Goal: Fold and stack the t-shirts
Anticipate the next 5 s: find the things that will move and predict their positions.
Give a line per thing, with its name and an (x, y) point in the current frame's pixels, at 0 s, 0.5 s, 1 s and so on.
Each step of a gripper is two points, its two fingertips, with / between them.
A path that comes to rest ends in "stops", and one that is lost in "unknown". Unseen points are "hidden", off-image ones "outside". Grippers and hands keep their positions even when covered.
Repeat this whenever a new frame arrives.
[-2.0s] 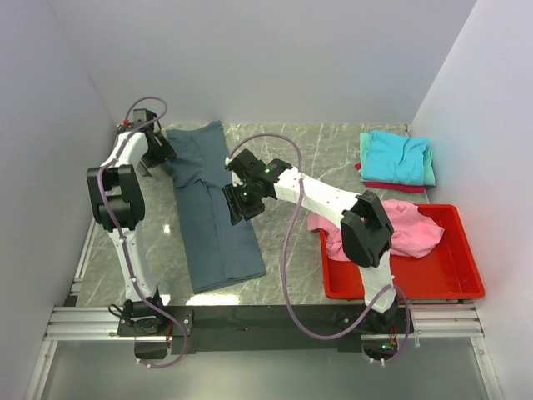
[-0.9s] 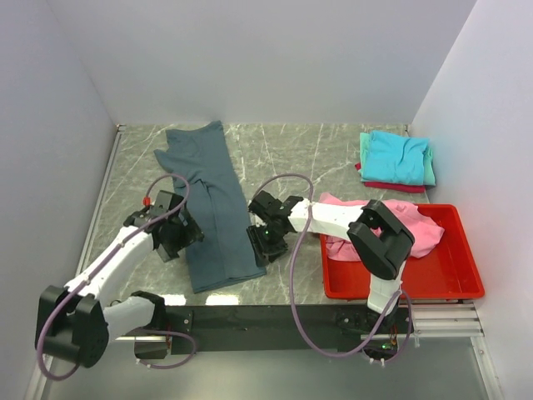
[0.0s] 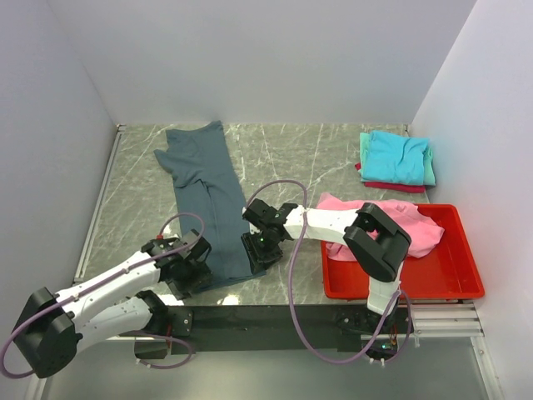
dark slate-blue t-shirt: (211, 207) (211, 207) (211, 207) (213, 207) (222, 213) (220, 205) (216, 196) (214, 192) stops
robot's left gripper: (192, 294)/(210, 281) (192, 295)/(206, 284) (196, 292)/(204, 286) (204, 283)/(204, 283) (213, 286)/(213, 286) (213, 273)/(213, 273) (202, 234)/(202, 234) (192, 215)/(192, 215) (190, 209)/(190, 209) (189, 204)/(189, 204) (167, 196)/(189, 181)
robot's right gripper: (252, 273)/(264, 268) (252, 273)/(264, 269) (255, 273)/(260, 271) (260, 272)/(260, 272) (280, 279)/(280, 279) (262, 235)/(262, 235) (251, 205)/(251, 205) (245, 195)/(245, 195) (239, 190)/(239, 190) (239, 188)/(239, 188) (245, 192)/(256, 191)

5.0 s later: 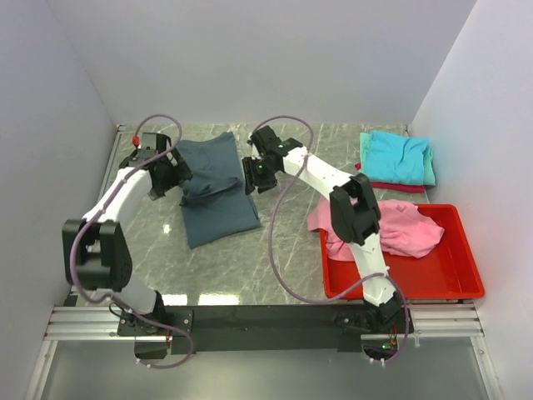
dark slate-blue t-shirt: (212, 189) (213, 189) (213, 189) (214, 189) (229, 215) (244, 238) stops
robot's left gripper: (166, 194)/(189, 179) (210, 214)/(234, 203) (220, 219)/(244, 210) (222, 219)/(246, 211) (215, 238)/(241, 231) (191, 230)/(215, 216) (202, 181)/(224, 168) (229, 181)/(248, 173) (229, 184)/(245, 177) (236, 190)/(246, 186) (242, 185)/(242, 185)
robot's right gripper: (246, 193)/(258, 192) (254, 217)/(265, 216) (251, 222)/(263, 221) (258, 227)/(260, 227) (272, 254)/(272, 254) (286, 282)/(288, 281) (262, 233)/(277, 228) (263, 207)/(275, 206) (260, 209)/(271, 208) (260, 210)/(271, 209) (265, 209)/(267, 209)

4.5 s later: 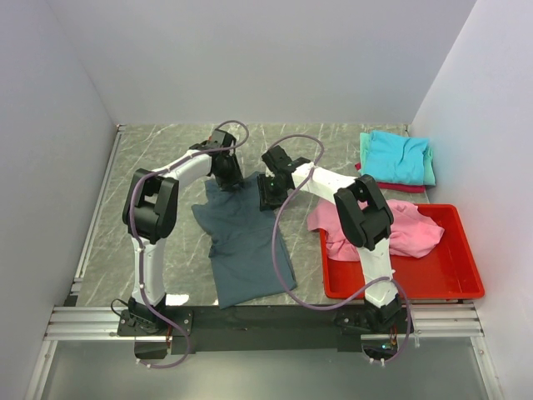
robot's left gripper: (236, 190)/(245, 186) (242, 185)/(242, 185) (245, 177)/(245, 177) (247, 177)/(247, 177) (235, 177)/(253, 172) (218, 161)/(243, 153) (207, 241)/(234, 233) (205, 275)/(232, 265) (210, 284)/(236, 273) (211, 296)/(236, 289) (210, 306)/(232, 301)
robot's right gripper: (260, 210)/(271, 209) (265, 209)/(267, 209) (266, 209)/(267, 209) (266, 209)/(267, 209) (262, 208)/(271, 208) (277, 211)/(293, 211) (286, 254)/(303, 250) (289, 286)/(306, 281) (286, 287)/(299, 283) (289, 287)/(289, 287) (289, 287)/(289, 287)

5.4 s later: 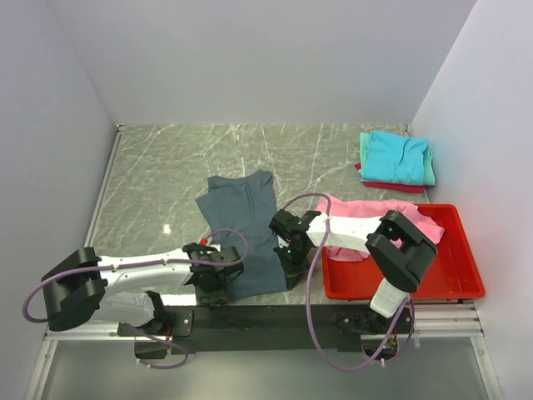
dark slate-blue t-shirt: (245, 236) (245, 236) (245, 236) (245, 236) (245, 239) (252, 245) (256, 239) (253, 232) (247, 228) (245, 223) (244, 216)
robot's left gripper: (212, 306)/(224, 304) (213, 306)/(223, 305) (222, 298)/(231, 297) (228, 297)/(228, 297) (224, 303)/(224, 303) (233, 297)/(233, 297) (229, 265)/(229, 265) (219, 244)/(219, 244) (216, 223)/(216, 223) (214, 215)/(214, 215) (217, 202)/(217, 202)
robot's right gripper: (290, 287)/(290, 287) (290, 287)/(290, 287) (290, 287)/(290, 287) (290, 287)/(290, 287) (292, 283)/(292, 283) (304, 279)/(304, 279) (293, 236)/(293, 236) (276, 210)/(276, 210) (270, 197)/(270, 197) (266, 194)/(266, 194) (269, 190)/(269, 190)

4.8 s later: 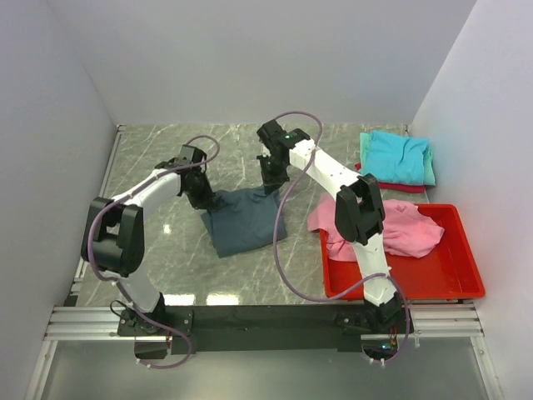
dark slate-blue t-shirt: (244, 220) (245, 208) (246, 204) (246, 203) (247, 203) (247, 203) (247, 203) (249, 204) (254, 206) (254, 207) (269, 199)
robot's left gripper: (216, 207)/(216, 207) (221, 190)/(221, 190) (226, 182)/(226, 182) (228, 181)/(228, 181) (231, 177)/(231, 177) (216, 169)/(238, 159) (226, 183)/(248, 173) (225, 207)/(247, 197) (233, 211)/(254, 201) stops
robot's right gripper: (267, 192)/(267, 192) (268, 183)/(281, 183) (273, 198)/(289, 198) (270, 213)/(285, 213) (278, 228)/(293, 227) (277, 227)/(294, 226) (268, 212)/(290, 215) (273, 212)/(293, 218) (268, 203)/(287, 209) (256, 207)/(276, 208) (260, 209)/(262, 209)

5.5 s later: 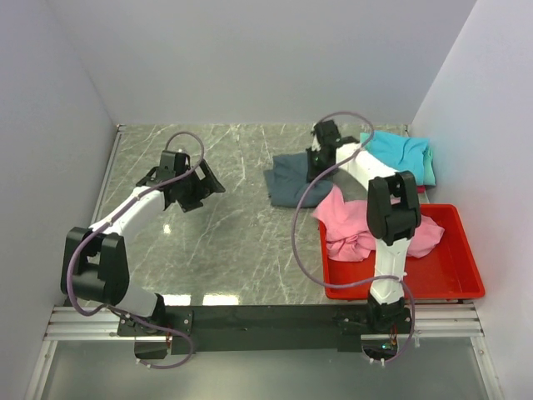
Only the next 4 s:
dark slate-blue t-shirt: (300, 181) (337, 140) (381, 142) (388, 145) (392, 149) (397, 158) stops
robot's left gripper: (203, 204)/(224, 189) (202, 217)/(223, 202) (202, 221)/(223, 207) (203, 222)/(223, 208) (203, 223)/(223, 208) (202, 228)/(223, 213) (201, 222)/(222, 208) (192, 207)/(214, 192) (182, 198)/(204, 183)
robot's right gripper: (308, 180)/(311, 180) (342, 136)/(346, 135) (384, 139)/(388, 139) (394, 144)/(398, 145) (405, 148)/(410, 148) (399, 162)/(417, 164) (405, 149)/(433, 153) (354, 141)/(383, 143) (275, 195)/(300, 191)

